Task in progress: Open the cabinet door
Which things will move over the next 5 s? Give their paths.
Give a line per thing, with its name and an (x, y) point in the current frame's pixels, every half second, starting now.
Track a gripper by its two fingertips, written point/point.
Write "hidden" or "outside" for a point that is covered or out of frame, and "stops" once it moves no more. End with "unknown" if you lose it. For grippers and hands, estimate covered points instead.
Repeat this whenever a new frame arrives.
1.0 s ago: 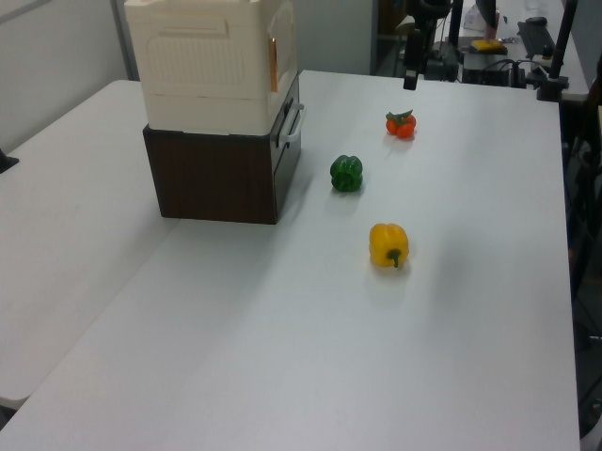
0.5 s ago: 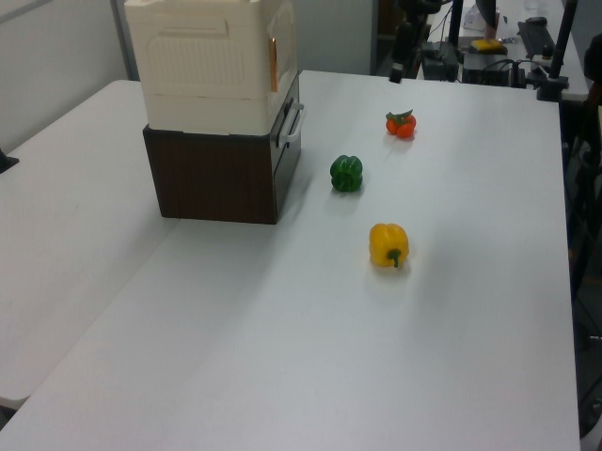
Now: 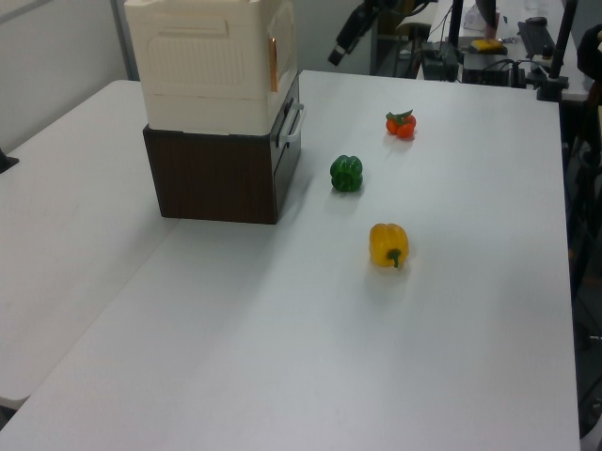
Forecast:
cream cabinet door with copper handle: (282, 45) (282, 45) (282, 45) (282, 45) (282, 45) (283, 45) (291, 46) (311, 44) (331, 37) (344, 28) (349, 21)
black robot gripper: (332, 63)/(340, 51) (296, 56)/(304, 43) (283, 56)/(292, 43) (277, 63)/(285, 50) (270, 58)/(278, 48) (272, 58)/(274, 54) (291, 57)/(293, 54) (328, 55)/(329, 51) (367, 46)/(367, 42) (397, 41)/(397, 34) (427, 31)/(426, 22)

